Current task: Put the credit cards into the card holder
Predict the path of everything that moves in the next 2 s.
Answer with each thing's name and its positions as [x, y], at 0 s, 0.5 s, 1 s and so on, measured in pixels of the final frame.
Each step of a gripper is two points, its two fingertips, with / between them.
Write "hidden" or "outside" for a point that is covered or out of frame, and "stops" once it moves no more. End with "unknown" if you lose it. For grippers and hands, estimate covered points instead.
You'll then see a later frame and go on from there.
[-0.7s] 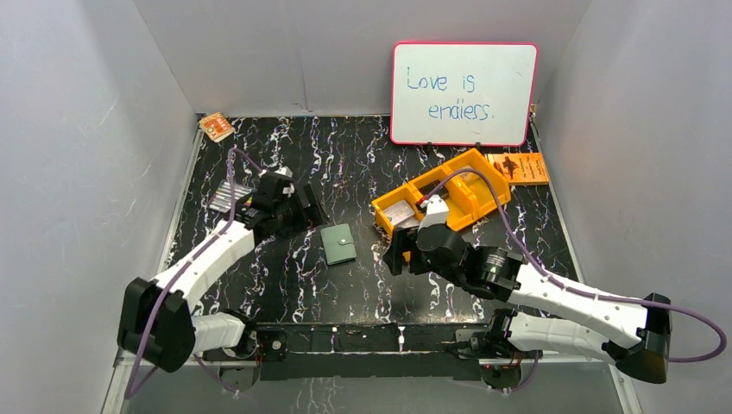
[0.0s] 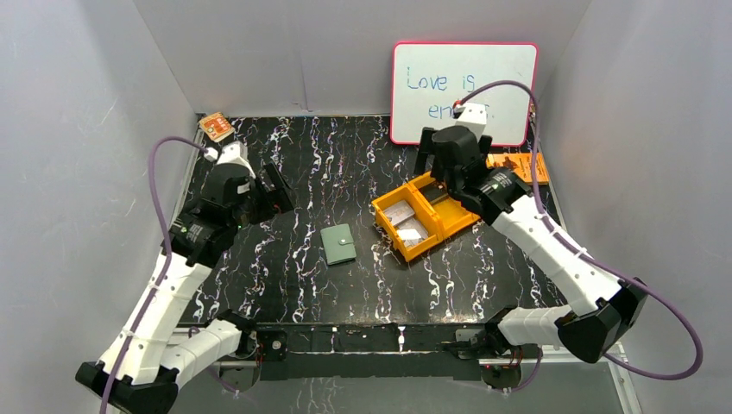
robot's left gripper: [261, 206]/[295, 193] [242, 183]/[277, 170] [259, 183]/[296, 177] [257, 177]/[294, 173] [244, 133]/[281, 126]
robot's right gripper: [423, 158]/[459, 163] [487, 126]/[530, 130] [446, 179]/[481, 181] [442, 167]/[478, 168] [457, 121]/[496, 120]

